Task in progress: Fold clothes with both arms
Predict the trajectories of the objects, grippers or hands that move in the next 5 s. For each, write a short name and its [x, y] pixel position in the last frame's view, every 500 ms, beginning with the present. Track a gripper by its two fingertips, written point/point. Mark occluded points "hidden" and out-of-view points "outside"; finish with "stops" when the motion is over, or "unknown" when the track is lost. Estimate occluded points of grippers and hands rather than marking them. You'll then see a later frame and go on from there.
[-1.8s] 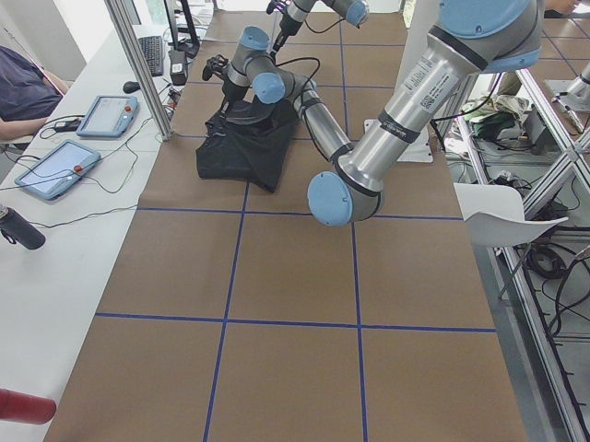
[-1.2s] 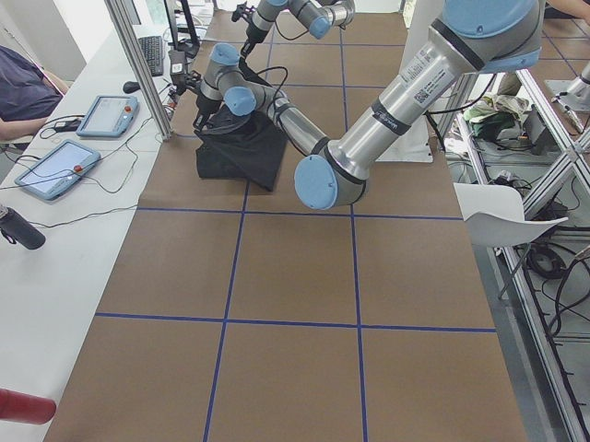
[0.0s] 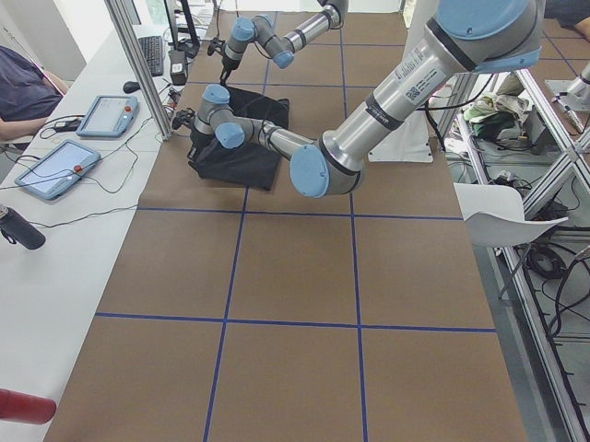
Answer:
black garment: [241, 137] [240, 141] [240, 142] [240, 142] [241, 142] [241, 142] [241, 142] [241, 142] [241, 142] [239, 143] [233, 152]
robot's left gripper: [191, 163]/[192, 163] [191, 167]/[191, 167] [184, 161]/[195, 149] [206, 175]/[219, 159] [242, 183]/[252, 166] [254, 189]/[264, 172] [264, 193]/[272, 176] [268, 190]/[273, 178] [269, 183]/[270, 182] [262, 184]/[263, 183] [211, 209]/[211, 208]
robot's right gripper: [222, 82]/[222, 82] [221, 85]/[221, 85] [218, 86]/[222, 76] [225, 84]/[228, 73] [231, 84]/[233, 73] [231, 84]/[233, 73] [231, 84]/[234, 73] [231, 84]/[234, 73] stops

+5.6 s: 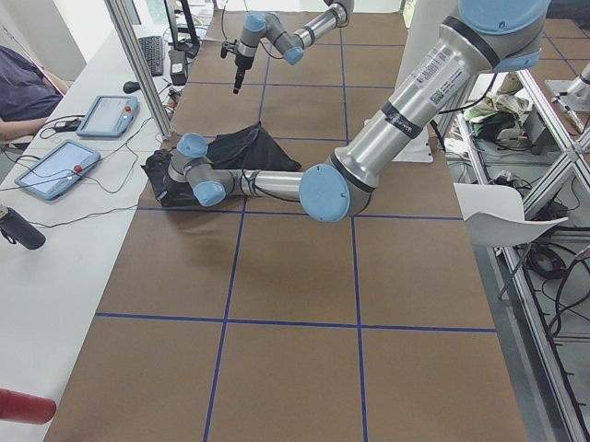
black garment: [224, 166] [218, 172] [218, 172] [218, 172] [218, 172] [218, 172] [218, 172] [218, 171] [230, 163] [244, 153] [254, 147]
robot's left gripper: [165, 204]/[167, 203] [165, 209]/[181, 197] [171, 214]/[190, 199] [172, 215]/[190, 200] stops
robot's right gripper: [235, 92]/[237, 81] [227, 101]/[231, 90] [214, 121]/[220, 110] [218, 133]/[223, 122] [222, 137]/[226, 128] [223, 139]/[226, 131] [224, 139]/[226, 135] [225, 139]/[225, 138] [231, 135]/[231, 135] [263, 119]/[263, 118] [277, 112]/[277, 112]

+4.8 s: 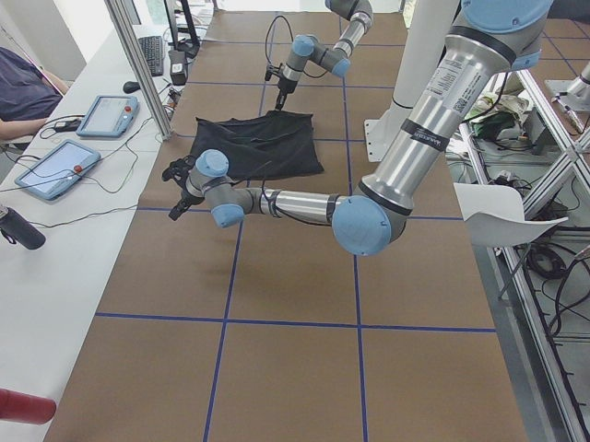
robot's right gripper: [275, 113]/[275, 113] [274, 111]/[274, 108] [273, 115]/[274, 103] [272, 129]/[272, 116] [276, 134]/[275, 121] [278, 139]/[277, 128] [279, 137]/[278, 133] [278, 134]/[277, 134] [270, 125]/[270, 125] [284, 112]/[284, 112] [291, 108]/[291, 108]

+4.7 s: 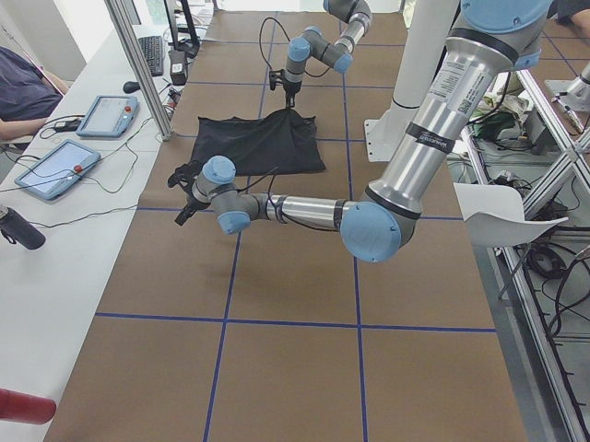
robot's left gripper: [181, 221]/[197, 204] [181, 221]/[197, 204] [181, 221]/[197, 204] [184, 211]/[199, 193] [201, 200]/[213, 180] [205, 200]/[216, 180] stops
robot's right gripper: [287, 108]/[287, 108] [291, 109]/[291, 108] [286, 109]/[285, 101] [283, 110]/[283, 97] [288, 118]/[290, 106] [293, 118]/[296, 108] [302, 120]/[305, 110] [304, 122]/[307, 115] [303, 118]/[303, 118] [303, 113]/[303, 113] [308, 103]/[308, 103]

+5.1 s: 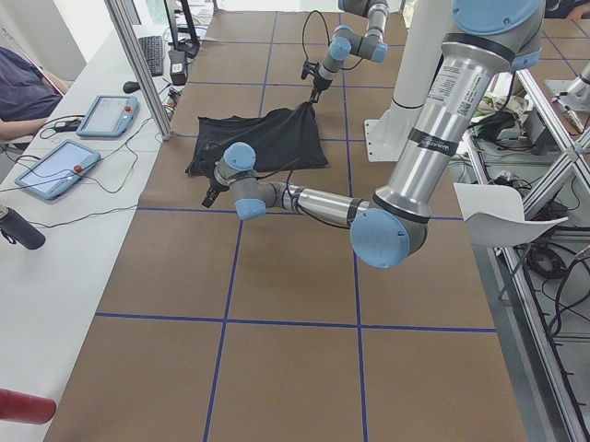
robot's left gripper: [206, 202]/[217, 182] [208, 194]/[219, 174] [238, 170]/[246, 149] [286, 160]/[289, 139] [314, 163]/[314, 143] [324, 168]/[323, 149] [324, 167]/[323, 151] [323, 164]/[323, 155] [322, 159]/[322, 159] stops
robot's right gripper: [309, 103]/[309, 103] [303, 104]/[304, 97] [301, 98]/[302, 85] [303, 95]/[302, 84] [304, 95]/[303, 84] [303, 94]/[302, 84] [303, 94]/[302, 84] [303, 95]/[302, 84] [302, 97]/[302, 87] [293, 108]/[295, 98] [293, 113]/[298, 105]

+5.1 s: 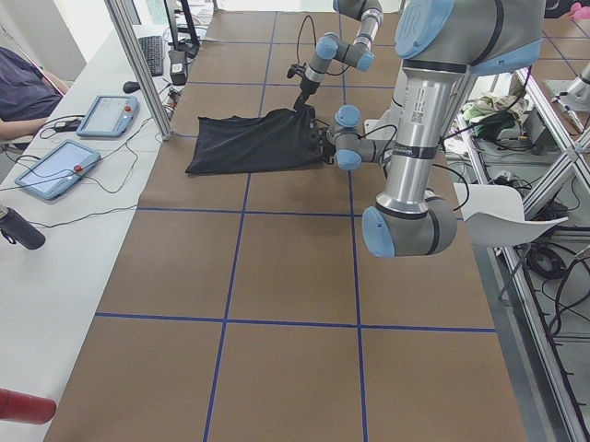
black garment: [260, 142] [260, 142] [260, 142] [260, 142] [261, 142] [267, 141] [273, 141] [278, 141] stops
robot's left gripper: [322, 159]/[322, 158] [323, 159]/[322, 158] [323, 158]/[323, 158] [323, 158]/[323, 157] [323, 157]/[323, 156] [323, 153]/[323, 153] [328, 138]/[328, 137] [339, 117]/[339, 117] [330, 115]/[330, 114] [300, 115]/[301, 114] [270, 118]/[270, 117]
robot's right gripper: [294, 114]/[299, 106] [301, 120]/[307, 111] [303, 122]/[309, 114] [303, 122]/[308, 117] [305, 120]/[305, 120] [302, 119]/[303, 118] [310, 109]/[311, 109] [336, 89]/[336, 88] [329, 77]/[330, 77] [308, 81]/[308, 81] [290, 80]/[290, 80]

